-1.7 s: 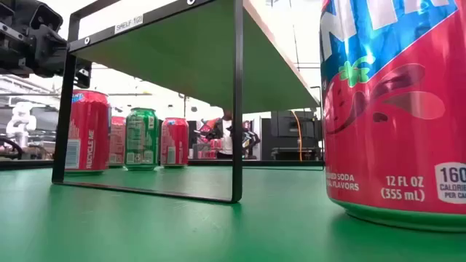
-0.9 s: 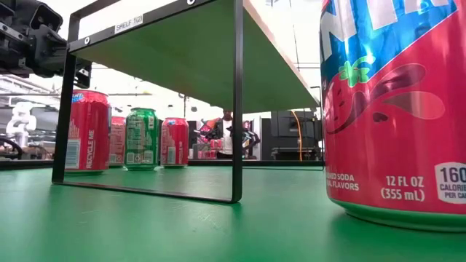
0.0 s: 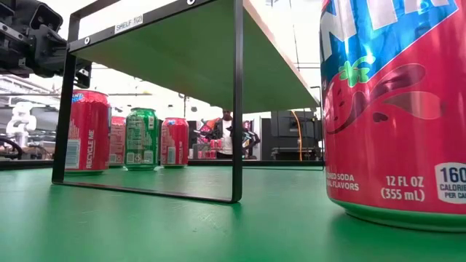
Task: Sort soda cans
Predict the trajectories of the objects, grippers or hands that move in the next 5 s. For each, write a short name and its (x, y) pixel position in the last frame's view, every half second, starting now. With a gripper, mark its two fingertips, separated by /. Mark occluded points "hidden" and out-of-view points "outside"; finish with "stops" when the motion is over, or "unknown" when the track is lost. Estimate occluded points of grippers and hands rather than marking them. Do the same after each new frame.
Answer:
left gripper: (109, 64)/(138, 64) (109, 64)/(138, 64) (109, 64)/(138, 64) (109, 64)/(138, 64) (109, 64)/(138, 64) (109, 64)/(138, 64) (109, 62)/(138, 62) (109, 62)/(138, 62) (109, 61)/(138, 61) (109, 58)/(138, 58) (107, 55)/(136, 55)

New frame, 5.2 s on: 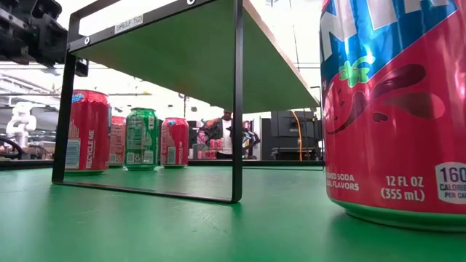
left gripper: (106, 53)/(135, 53) (106, 35)/(133, 29) outside outside outside outside outside outside outside outside outside

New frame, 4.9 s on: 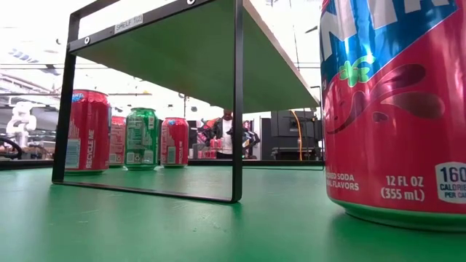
wooden shelf with black metal frame: (187, 91) (187, 91) (187, 91) (187, 91) (187, 91) (187, 91) (187, 91) (187, 91) (184, 91) (169, 90) (169, 90)
green soda can: hidden hidden hidden hidden hidden hidden hidden hidden hidden (321, 79) (315, 62)
right gripper: outside outside outside outside outside outside outside outside outside (326, 74)/(339, 70) (323, 58)/(335, 53)

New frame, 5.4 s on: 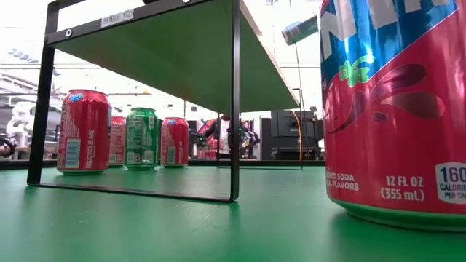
wooden shelf with black metal frame: (169, 90) (169, 90) (169, 90) (177, 90) (184, 90) stops

